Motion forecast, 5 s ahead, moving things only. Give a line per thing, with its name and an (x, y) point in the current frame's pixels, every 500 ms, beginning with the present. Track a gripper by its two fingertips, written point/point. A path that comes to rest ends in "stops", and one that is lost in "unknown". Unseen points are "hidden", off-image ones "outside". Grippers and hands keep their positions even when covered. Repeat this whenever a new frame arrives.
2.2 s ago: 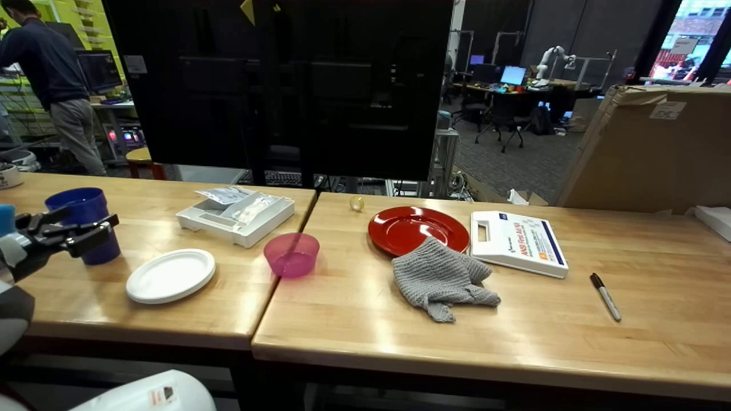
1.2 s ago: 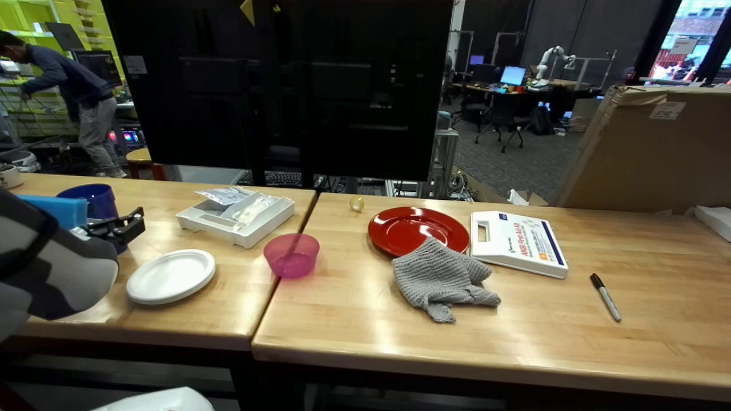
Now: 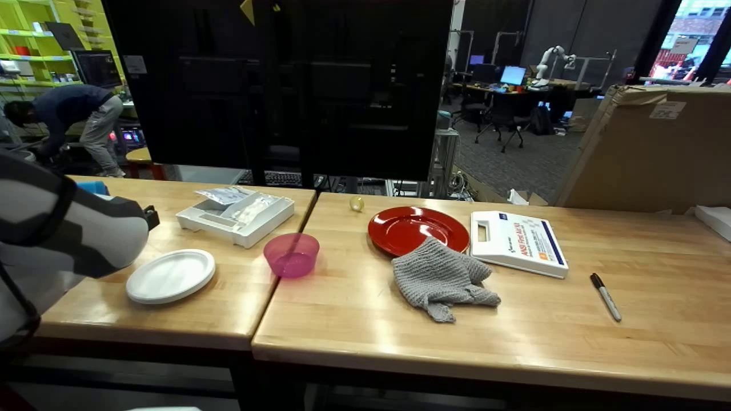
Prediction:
gripper: (102, 212)/(149, 208) (103, 218)/(150, 213) (79, 231)/(128, 223) (59, 241)/(110, 231) (18, 244)/(74, 232) (24, 246)/(79, 235) (50, 252)/(102, 242) (42, 243)/(95, 233) (35, 239)/(89, 229) (37, 236)/(90, 227) (51, 232)/(101, 223)

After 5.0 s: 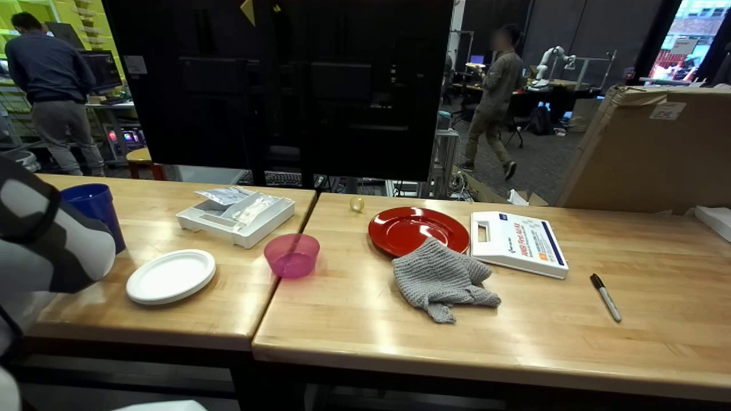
blue plastic cup: (94, 220) (92, 217) (90, 216) (88, 215) (84, 213) (79, 211) hidden hidden hidden hidden hidden
gripper: (51, 232)/(101, 223) (51, 226)/(100, 218) (48, 220)/(97, 214) (45, 216)/(95, 210) (48, 217)/(96, 211) (47, 215)/(94, 209) (45, 215)/(92, 208) (45, 213)/(89, 206) (46, 211)/(85, 206) (75, 207)/(111, 202) (102, 194)/(135, 192)

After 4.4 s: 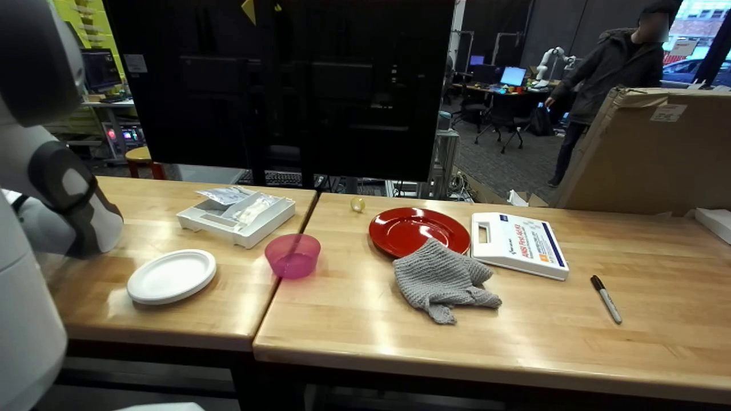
blue plastic cup: hidden hidden (113, 167) (113, 153) (123, 158) (133, 174) (136, 178) (145, 181) (152, 175) (159, 168) (168, 167)
gripper: (66, 208)/(103, 203) (99, 199)/(133, 196) (99, 167)/(133, 168) (100, 149)/(133, 155) (116, 155)/(147, 164) (127, 170)/(157, 183) (127, 170)/(157, 186) (138, 174)/(166, 192) (141, 161)/(170, 179) (156, 157)/(183, 176) (160, 159)/(187, 178)

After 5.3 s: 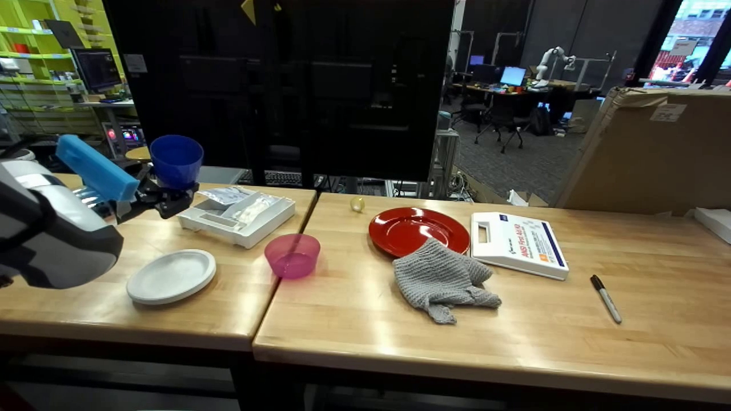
blue plastic cup: (175, 171) (205, 165) (214, 160) (215, 162) (223, 169) (233, 178) (251, 185) (254, 182) (262, 184) (259, 184) (255, 185)
gripper: (171, 164)/(197, 183) (198, 159)/(224, 177) (206, 155)/(233, 173) (207, 156)/(233, 174) (209, 162)/(234, 182) (226, 167)/(247, 191) (245, 172)/(264, 198) (247, 170)/(267, 195) (255, 172)/(275, 198) (250, 171)/(269, 197) (246, 171)/(264, 198)

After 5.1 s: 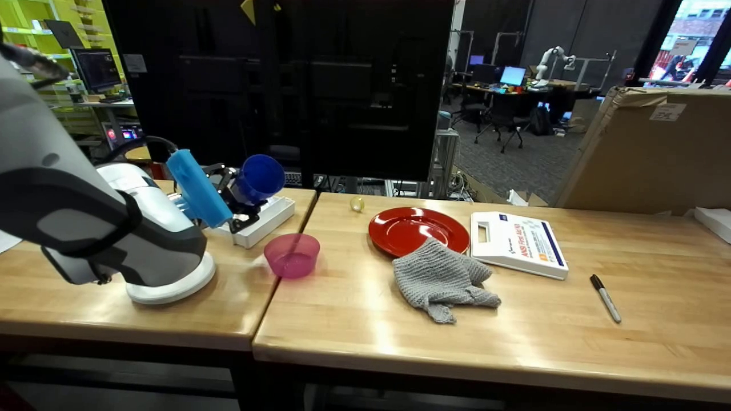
blue plastic cup: (254, 185) (254, 190) (258, 195) stops
gripper: (246, 172)/(265, 199) (246, 175)/(262, 203) (250, 181)/(263, 211) (255, 184)/(265, 214) (254, 185)/(264, 215) (252, 183)/(260, 213) (249, 180)/(257, 211) stops

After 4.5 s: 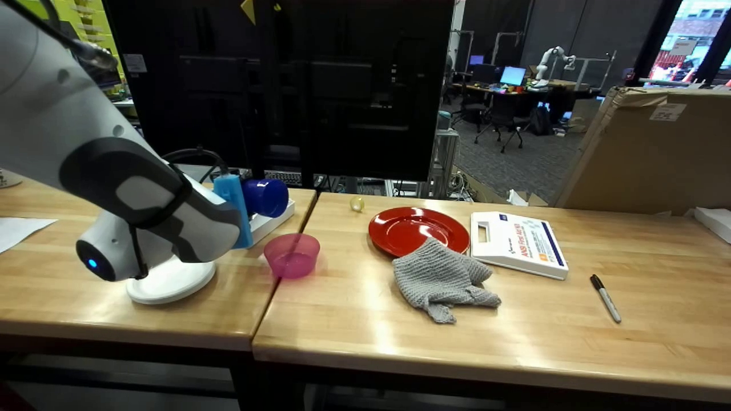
blue plastic cup: (257, 198) (257, 199) (258, 200) (259, 202) (261, 208) (262, 210) (262, 212) (265, 212) (269, 213) stops
gripper: (249, 178)/(255, 207) (251, 178)/(256, 207) (251, 179)/(256, 208) (252, 182)/(256, 211) (256, 188)/(257, 217) (257, 192)/(257, 221) (257, 193)/(256, 222) (261, 192)/(258, 220) (265, 191)/(261, 219) stops

